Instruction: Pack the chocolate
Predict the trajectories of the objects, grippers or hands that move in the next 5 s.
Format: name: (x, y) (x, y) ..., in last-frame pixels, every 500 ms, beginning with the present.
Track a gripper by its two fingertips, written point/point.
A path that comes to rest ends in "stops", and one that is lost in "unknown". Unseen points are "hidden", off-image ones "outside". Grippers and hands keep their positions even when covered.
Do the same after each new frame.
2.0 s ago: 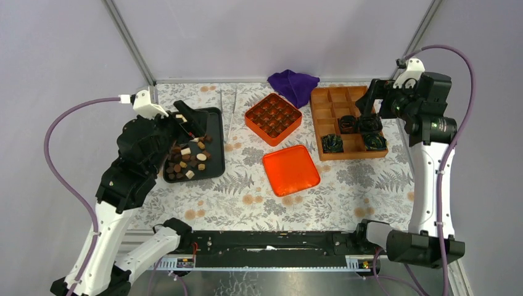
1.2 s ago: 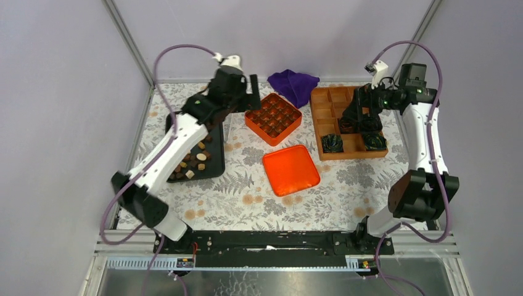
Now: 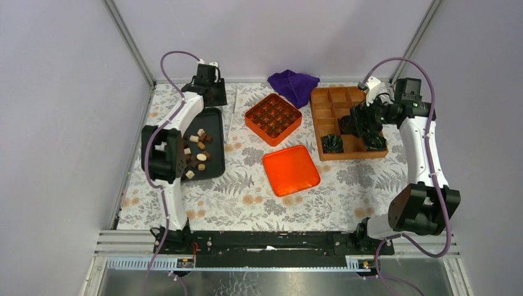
metal tongs with white handle: (229, 113) (229, 113) (229, 113) (229, 106) (238, 104) (264, 118) (276, 117) (287, 116) (287, 117) (290, 109) (289, 112)
robot's left gripper: (213, 103)/(222, 102) (214, 101)/(221, 101) (217, 106)/(219, 106) (218, 102)/(218, 102) (235, 92)/(235, 92) (275, 104)/(275, 104) (284, 106)/(284, 106) (283, 111)/(283, 111) (255, 113)/(261, 103) (262, 122)/(260, 116) (286, 122)/(282, 116)
robot's right gripper: (344, 130)/(359, 118) (339, 126)/(352, 120) (337, 129)/(350, 124) (334, 129)/(345, 124) (323, 127)/(330, 120) (291, 118)/(294, 114) (279, 114)/(278, 114) (278, 112)/(278, 112) (277, 114)/(277, 114) (280, 102)/(280, 102) (279, 105)/(279, 105)

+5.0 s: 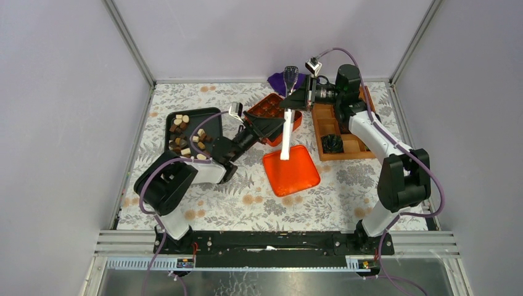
metal tongs with white handle: (288, 112) (288, 112) (286, 106) (281, 104) (278, 106) (275, 106) (267, 106) (274, 105) (278, 106) (279, 103) (280, 101)
robot's left gripper: (286, 122)/(283, 116) (286, 120)/(287, 112) (287, 120)/(288, 112) (291, 116)/(289, 109) (288, 116)/(286, 109) (284, 112)/(282, 108) (277, 112)/(275, 109) (283, 111)/(281, 108) (289, 114)/(286, 112) (289, 111)/(284, 108) (286, 106)/(283, 105)
robot's right gripper: (279, 105)/(279, 105) (278, 106)/(278, 106) (277, 99)/(277, 99) (272, 97)/(272, 97) (271, 101)/(271, 101) (270, 102)/(271, 103) (281, 102)/(283, 100) (284, 98)/(285, 98) (276, 98)/(278, 98) (275, 93)/(275, 93) (276, 91)/(276, 91)

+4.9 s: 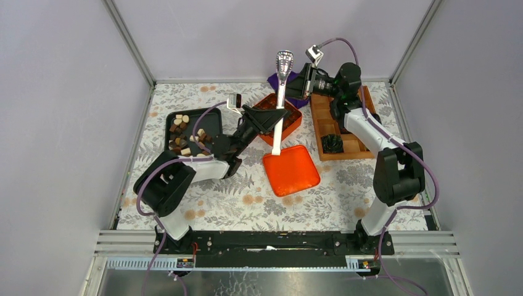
metal tongs with white handle: (280, 101) (281, 101) (284, 103) (284, 104) (284, 105) (283, 105) (283, 105) (282, 105) (281, 107) (270, 104) (248, 111)
robot's left gripper: (287, 107)/(283, 105) (286, 106)/(283, 104) (290, 109)/(286, 107) (290, 109)/(287, 109) (289, 110)/(287, 111) (288, 110)/(288, 111) (288, 109)/(288, 112) (286, 108)/(286, 110) (285, 110)/(285, 110) (274, 107)/(274, 106) (252, 114)/(255, 111)
robot's right gripper: (275, 91)/(275, 91) (276, 91)/(276, 91) (277, 92)/(277, 92) (277, 94)/(277, 94) (277, 95)/(277, 95) (277, 95)/(277, 96) (277, 96)/(277, 96) (277, 95)/(277, 95) (277, 95)/(277, 96) (282, 99)/(283, 100) (299, 105)/(302, 104)

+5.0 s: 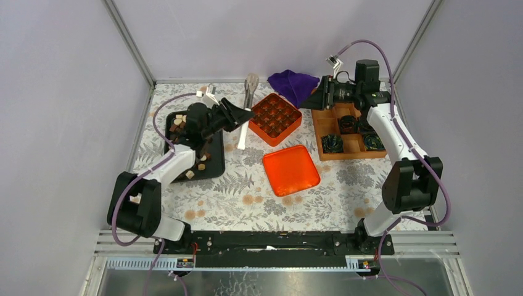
metal tongs with white handle: (247, 111) (245, 121) (264, 118) (275, 114) (277, 112) (264, 113) (239, 116) (215, 119) (201, 127) (196, 138) (195, 140)
robot's left gripper: (250, 115)/(254, 112) (243, 129)/(247, 127) (272, 117)/(273, 116) (284, 115)/(285, 113) (285, 112)/(285, 111) (280, 117)/(280, 115) (258, 115)/(260, 111) (223, 124)/(227, 119) (195, 134)/(203, 129) (190, 142)/(199, 139) (191, 140)/(200, 138)
robot's right gripper: (299, 105)/(303, 104) (296, 115)/(300, 114) (277, 106)/(278, 111) (277, 101)/(277, 106) (277, 99)/(277, 101) (280, 104)/(280, 108) (296, 106)/(301, 107) (301, 118)/(310, 114) stops

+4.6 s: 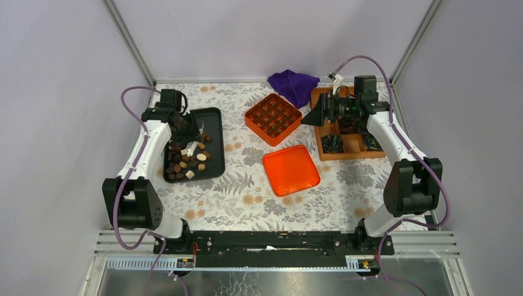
metal tongs with white handle: (195, 141) (195, 139) (195, 138) (195, 136) (198, 131) (221, 120) (255, 109) (261, 106) (262, 106) (256, 108) (236, 111)
light tan chocolate piece: (201, 132) (201, 132) (201, 132) (202, 131) (208, 124) (233, 107) (266, 95) (271, 94) (272, 97) (272, 99) (272, 102)
robot's left gripper: (192, 143)/(201, 140) (191, 140)/(200, 138) (191, 142)/(199, 141) (192, 140)/(198, 138) (192, 136)/(198, 134) (223, 123)/(228, 121) (254, 112)/(259, 112) (258, 109)/(264, 109) (258, 108)/(264, 108) (257, 108)/(263, 109) (250, 107)/(256, 107)

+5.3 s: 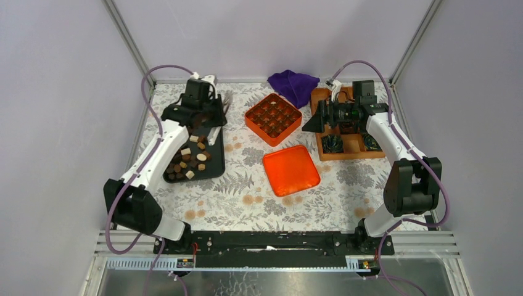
metal tongs with white handle: (220, 119) (203, 142) (202, 150) (200, 152) (202, 147) (202, 145) (203, 144) (207, 137) (238, 123) (256, 113) (260, 113)
brown chocolate piece: hidden (208, 139) (208, 139) (208, 139) (208, 139) (208, 139) (209, 137) (218, 126) (252, 106) (263, 97) (266, 99)
robot's left gripper: (220, 121)/(226, 120) (199, 145)/(205, 144) (199, 156)/(206, 155) (198, 158)/(205, 157) (199, 152)/(207, 150) (199, 148)/(208, 146) (201, 148)/(207, 147) (207, 141)/(213, 140) (238, 127)/(243, 125) (253, 115)/(259, 115) (254, 115)/(260, 115)

